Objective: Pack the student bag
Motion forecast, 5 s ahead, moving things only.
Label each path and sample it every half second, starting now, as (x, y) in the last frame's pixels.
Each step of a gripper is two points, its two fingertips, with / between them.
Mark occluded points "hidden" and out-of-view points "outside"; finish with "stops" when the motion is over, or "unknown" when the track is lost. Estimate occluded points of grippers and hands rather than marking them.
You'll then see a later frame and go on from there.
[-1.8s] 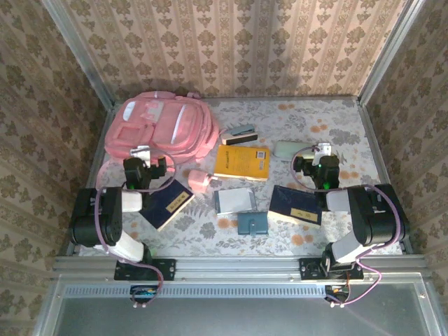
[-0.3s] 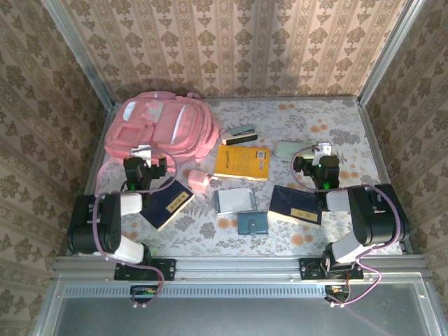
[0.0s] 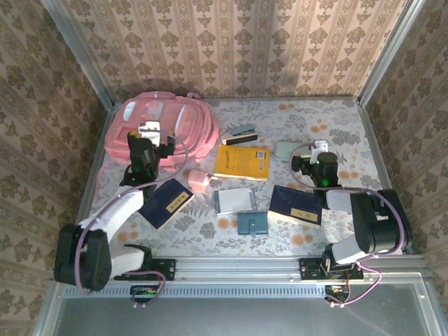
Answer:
pink backpack: (162, 130) (162, 130) (162, 130) (165, 131) (167, 131) (168, 131) (170, 130) (175, 128) (180, 133) (178, 141) (177, 144)
robot's left gripper: (139, 132)/(166, 133) (142, 99)/(170, 96) (159, 123)/(176, 114) (183, 122)/(190, 116) (189, 120)/(192, 118) (192, 123)/(195, 121) (187, 116)/(187, 116) (173, 99)/(173, 99) (168, 103)/(169, 103) (167, 109)/(168, 109) (166, 109)/(166, 109)
robot's right gripper: (296, 154)/(320, 153) (275, 111)/(306, 108) (258, 141)/(281, 141) (245, 165)/(258, 168) (248, 174)/(258, 175) (249, 178)/(260, 178) (251, 174)/(261, 173) (250, 171)/(260, 170) (230, 164)/(240, 162) (206, 198)/(213, 190) (193, 191)/(198, 183)

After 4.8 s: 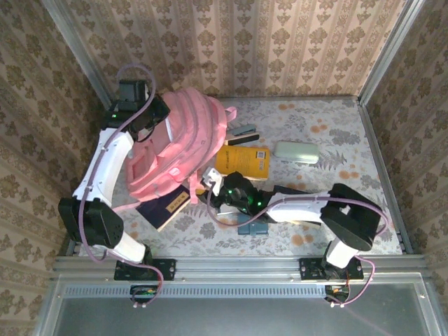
robot's right gripper: (197, 191)/(203, 182) (190, 187)/(195, 180) (190, 178)/(195, 172) (201, 175)/(203, 174) (197, 177)/(202, 172) (189, 173)/(194, 168) (187, 173)/(191, 169) (191, 170)/(192, 170) (200, 170)/(203, 167) (201, 170)/(205, 166) (198, 177)/(203, 171)

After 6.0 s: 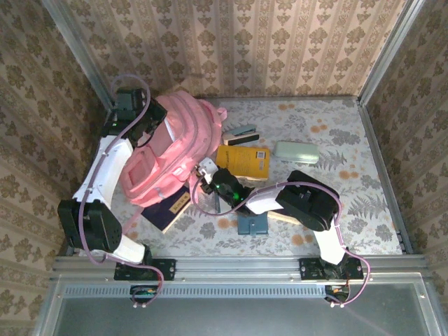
pink backpack: (171, 147) (172, 146) (173, 146) (176, 143) (181, 137) (183, 136) (182, 135) (182, 135) (182, 134) (180, 131) (172, 131)
robot's left gripper: (163, 111)/(163, 111) (163, 111)/(163, 111) (163, 111)/(163, 111) (169, 108)/(170, 108) (178, 98)/(186, 97) (135, 131)/(142, 120) (148, 171)/(150, 161) (152, 165)/(152, 157) (155, 161)/(155, 156) (148, 156)/(148, 155) (140, 154)/(140, 154)
robot's right gripper: (200, 170)/(203, 167) (197, 168)/(200, 166) (202, 165)/(202, 165) (209, 159)/(209, 159) (182, 167)/(182, 167) (183, 171)/(184, 170) (182, 171)/(182, 170) (181, 172)/(182, 171) (181, 171)/(182, 171) (190, 170)/(190, 170) (214, 157)/(215, 157)

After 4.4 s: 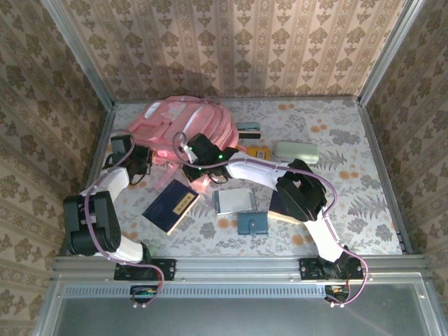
pink backpack: (182, 131) (170, 132) (178, 129) (181, 128) (181, 129) (180, 129) (179, 129) (177, 128) (175, 126) (173, 124) (180, 127)
robot's left gripper: (151, 156)/(151, 155) (140, 155)/(140, 154) (143, 138)/(144, 132) (143, 144)/(146, 128) (160, 169)/(162, 157) (163, 161)/(164, 152) (168, 157)/(168, 156) (157, 152)/(158, 151) (156, 152)/(156, 151) (155, 149)/(155, 148) (148, 136)/(154, 124)
robot's right gripper: (186, 170)/(187, 170) (211, 161)/(211, 161) (211, 153)/(211, 153) (188, 163)/(189, 163) (182, 165)/(183, 165) (181, 167)/(182, 166) (182, 167)/(182, 166) (186, 165)/(186, 164) (202, 158)/(202, 158) (211, 152)/(211, 152) (198, 155)/(198, 155)

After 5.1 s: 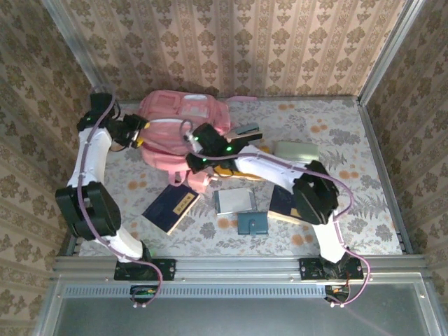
pink backpack: (183, 129) (179, 134) (179, 134) (179, 133) (178, 131) (176, 130) (168, 129) (165, 130) (162, 131) stops
robot's left gripper: (143, 139)/(148, 126) (146, 165)/(149, 151) (155, 171)/(158, 159) (161, 164)/(162, 158) (158, 158)/(158, 157) (154, 152)/(154, 151) (153, 149)/(153, 148) (162, 157)/(162, 156) (181, 148)/(182, 144) (183, 143)/(190, 128) (171, 151)/(186, 144)
robot's right gripper: (189, 162)/(190, 161) (173, 171)/(174, 171) (173, 171)/(173, 171) (172, 172)/(173, 172) (174, 169)/(174, 169) (196, 159)/(197, 159) (213, 143)/(215, 143) (196, 126)/(213, 124) (205, 127)/(227, 119) (218, 124)/(239, 110) (246, 150)/(270, 134)

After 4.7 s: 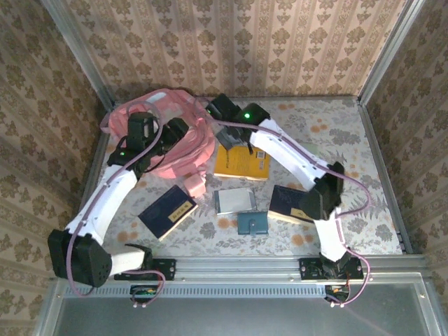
pink pencil sharpener: (195, 185) (195, 185) (195, 185) (196, 185) (197, 186) (198, 187) (199, 181) (205, 171) (217, 175) (222, 184) (223, 186)
robot's left gripper: (174, 138)/(185, 127) (181, 165)/(197, 164) (187, 178)/(203, 185) (187, 175)/(201, 183) (190, 182)/(207, 188) (190, 184)/(212, 189) (193, 187)/(207, 190) (196, 165)/(211, 171) (209, 171)/(221, 189) (215, 175)/(223, 195) (215, 174)/(223, 195)
robot's right gripper: (231, 137)/(253, 120) (253, 153)/(279, 145) (245, 171)/(263, 164) (245, 173)/(262, 166) (246, 174)/(263, 167) (244, 180)/(267, 175) (245, 185)/(269, 178) (252, 169)/(270, 171) (232, 175)/(246, 179) (223, 179)/(238, 180) (219, 186)/(230, 186)

